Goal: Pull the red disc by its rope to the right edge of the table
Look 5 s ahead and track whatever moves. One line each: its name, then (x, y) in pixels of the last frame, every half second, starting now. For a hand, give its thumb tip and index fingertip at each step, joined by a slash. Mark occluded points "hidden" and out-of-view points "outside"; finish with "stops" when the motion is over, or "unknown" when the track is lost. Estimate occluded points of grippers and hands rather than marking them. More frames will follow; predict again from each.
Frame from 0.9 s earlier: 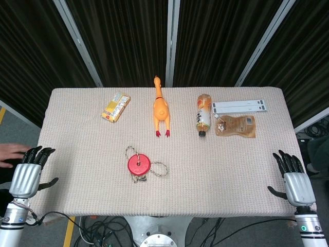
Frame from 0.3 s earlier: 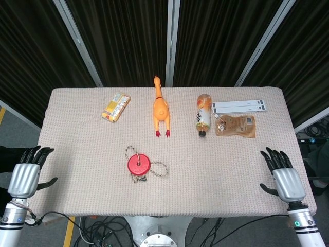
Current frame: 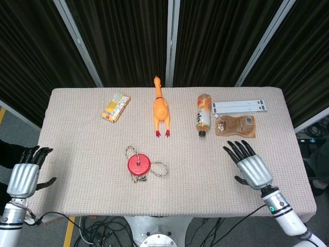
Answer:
red disc with rope: (139, 164) (139, 164) (139, 164) (139, 164) (139, 164) (139, 164) (145, 164) (155, 161) (176, 160) (214, 161) (239, 161)
left robot hand: (56, 178)/(53, 149) (52, 179)/(48, 150) (49, 179)/(44, 150) (48, 179)/(42, 150) (46, 179)/(41, 150) (46, 180)/(41, 151) (47, 180)/(41, 151) (49, 180)/(44, 152) (51, 180)/(47, 152) (54, 181)/(51, 152) (55, 181)/(52, 152)
right robot hand: (235, 177)/(223, 147) (184, 174)/(160, 155) (172, 173)/(154, 161) (167, 175)/(151, 165) (166, 175)/(151, 166) (166, 172)/(157, 167) (168, 168)/(162, 163) (183, 163)/(178, 157) (220, 161)/(215, 154) (261, 163)/(260, 156) (283, 164)/(282, 159)

